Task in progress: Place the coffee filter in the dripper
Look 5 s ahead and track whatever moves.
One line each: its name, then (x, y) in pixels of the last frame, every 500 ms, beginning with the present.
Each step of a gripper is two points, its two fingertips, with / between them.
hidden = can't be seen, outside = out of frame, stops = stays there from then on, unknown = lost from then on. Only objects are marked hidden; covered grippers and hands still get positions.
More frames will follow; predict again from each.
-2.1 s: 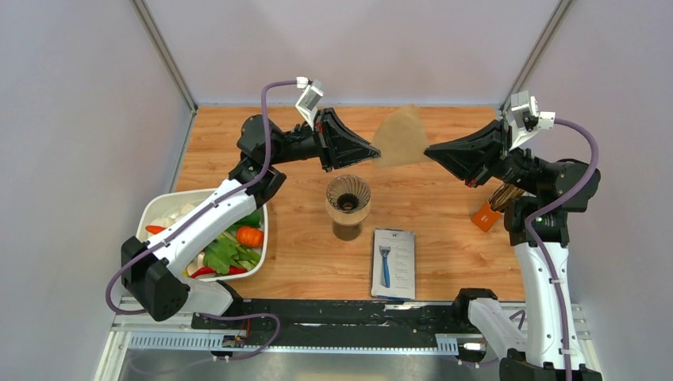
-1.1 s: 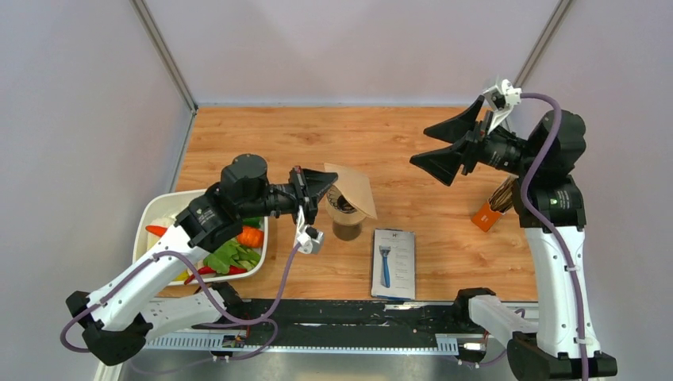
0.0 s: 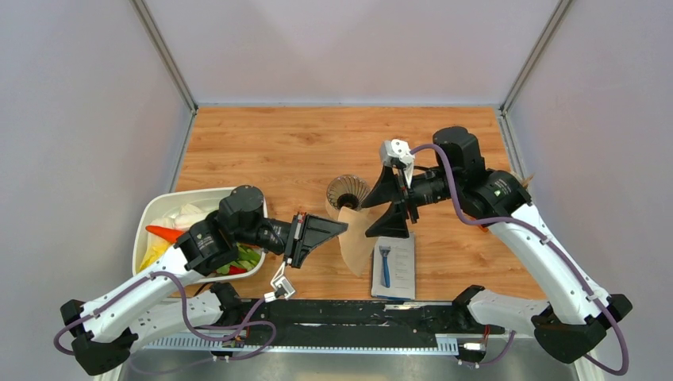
brown paper coffee filter: (356, 238) (358, 236) (365, 213) (371, 215) (369, 219) (366, 222) (365, 222) (365, 221) (364, 220) (362, 219) (360, 214)
robot's left gripper: (347, 228)/(347, 228) (347, 225)/(347, 226) (307, 159)/(309, 176) (315, 181)/(316, 212) (352, 206)/(349, 220) (354, 206)/(351, 219) (356, 206)/(354, 216) (355, 210)/(354, 216) (355, 210)/(355, 210) stops
robot's right gripper: (366, 232)/(362, 206) (363, 230)/(363, 230) (377, 212)/(377, 212) (387, 214)/(387, 214) (386, 216)/(386, 216) (381, 219)/(381, 219) (380, 220)/(380, 220) (380, 219)/(380, 219) (380, 220)/(380, 220) (376, 218)/(376, 218) (375, 215)/(375, 215)

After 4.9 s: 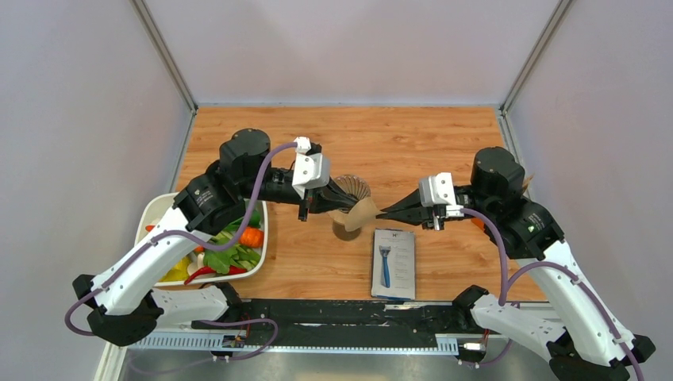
brown paper coffee filter: (361, 214) (359, 214) (360, 214) (360, 214) (364, 208) (361, 206) (357, 205) (359, 196) (358, 190) (355, 184) (351, 182)
robot's left gripper: (358, 204)/(358, 204) (354, 206)/(354, 209) (355, 201)/(354, 217) (356, 209)/(356, 221) (357, 212)/(357, 212) (349, 209)/(349, 209) (345, 209)/(345, 209) (341, 179)/(346, 195) (346, 184)/(353, 195) (347, 184)/(352, 187) (349, 186)/(352, 187)
robot's right gripper: (375, 216)/(375, 216) (374, 212)/(374, 212) (373, 211)/(373, 211) (374, 211)/(374, 211) (375, 211)/(375, 211) (379, 213)/(378, 191) (375, 203)/(374, 200) (380, 198)/(380, 198) (377, 191)/(377, 191) (374, 188)/(374, 188) (365, 187)/(365, 187)

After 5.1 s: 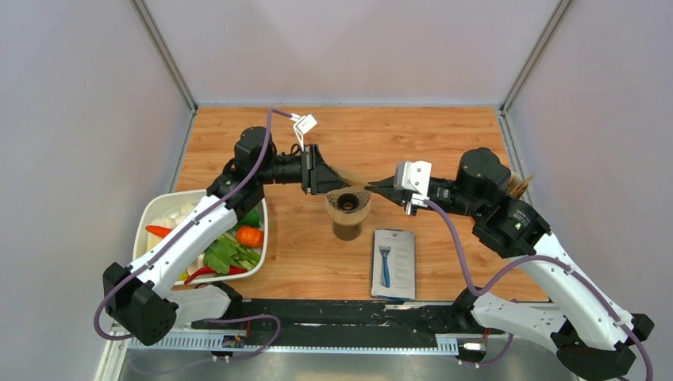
brown paper coffee filter: (350, 182) (347, 185) (344, 186) (343, 186) (344, 185) (345, 189) (348, 188) (345, 201) (345, 219) stops
robot's left gripper: (350, 186)/(352, 187) (350, 191)/(350, 191) (348, 190)/(348, 190) (348, 186)/(348, 186) (348, 187)/(348, 187) (348, 192)/(349, 193) (348, 191)/(348, 191) (345, 194)/(345, 194) (346, 203)/(346, 203) (350, 212)/(350, 212) (351, 215)/(351, 215)
robot's right gripper: (365, 187)/(365, 187) (364, 187)/(364, 187) (364, 200)/(367, 181) (367, 199)/(369, 186) (367, 190)/(367, 190) (369, 193)/(369, 193) (370, 196)/(370, 196) (372, 222)/(377, 181) (368, 238)/(369, 196) (362, 240)/(361, 208) (359, 234)/(358, 216)

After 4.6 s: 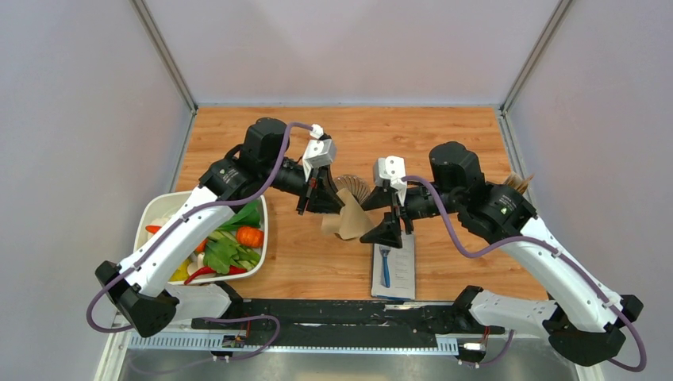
brown paper coffee filter: (349, 217) (350, 217) (349, 217) (348, 216) (346, 217) (348, 211) (349, 176) (341, 132) (342, 132) (346, 136) (346, 141)
robot's left gripper: (350, 213)/(350, 213) (352, 215)/(352, 215) (353, 215)/(353, 215) (351, 217)/(351, 217) (350, 219)/(350, 219) (317, 172)/(318, 189) (317, 184)/(318, 200) (329, 144)/(327, 161) (336, 144)/(336, 149) (335, 145)/(335, 145) (336, 153)/(336, 153)
robot's right gripper: (360, 239)/(359, 210) (359, 233)/(358, 218) (358, 230)/(358, 224) (360, 232)/(359, 224) (360, 229)/(360, 229) (366, 229)/(366, 229) (362, 189)/(362, 189) (343, 155)/(343, 155) (341, 157)/(341, 157) (350, 160)/(355, 146) (357, 152)/(361, 141)

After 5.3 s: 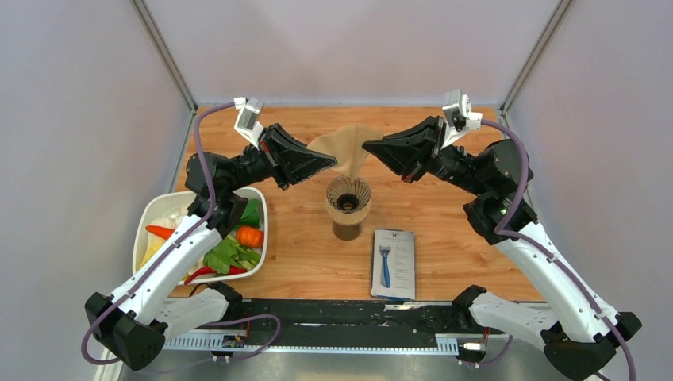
brown paper coffee filter: (346, 146) (347, 153) (347, 156) (350, 153) (351, 152) (353, 164) (354, 195) (350, 210) stops
robot's left gripper: (336, 157)/(336, 157) (336, 160)/(336, 160) (337, 165)/(337, 165) (338, 161)/(338, 161) (339, 161)/(339, 161) (332, 161)/(332, 161) (307, 164)/(308, 188) (323, 190)/(323, 211) (325, 190)/(326, 211) (322, 185)/(322, 208) (328, 190)/(328, 207)
robot's right gripper: (365, 141)/(365, 141) (368, 152)/(375, 133) (367, 154)/(376, 126) (354, 180)/(358, 153) (350, 174)/(350, 174) (355, 179)/(355, 179) (362, 210)/(362, 210) (361, 221)/(361, 221) (360, 217)/(360, 217) stops

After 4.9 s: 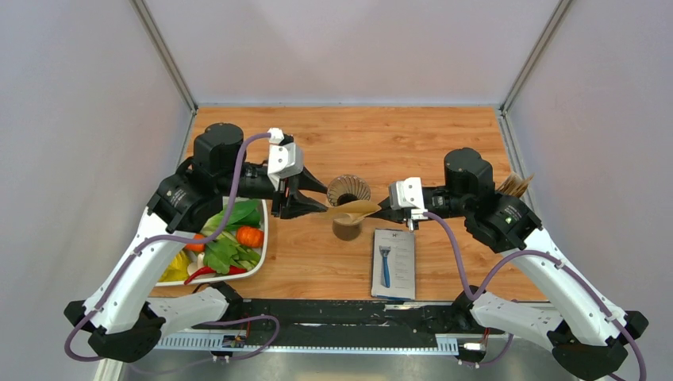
brown paper coffee filter: (351, 211) (348, 208) (343, 219) (343, 226) (347, 220) (348, 214) (347, 215) (347, 194) (342, 179) stops
robot's left gripper: (327, 191)/(328, 208) (332, 189)/(334, 205) (338, 205)/(338, 205) (341, 201)/(341, 201) (346, 202)/(346, 202) (347, 202)/(347, 202) (342, 189)/(342, 203) (314, 185)/(314, 203) (328, 187)/(326, 208) (331, 195)/(331, 195) (331, 197)/(331, 197)
robot's right gripper: (363, 214)/(363, 214) (362, 215)/(362, 214) (365, 239)/(361, 196) (362, 240)/(359, 198) (356, 233)/(354, 205) (356, 224)/(355, 214) (357, 224)/(357, 222) (356, 206)/(356, 206) (347, 190)/(347, 190) (350, 193)/(351, 183) (359, 201)/(359, 198)

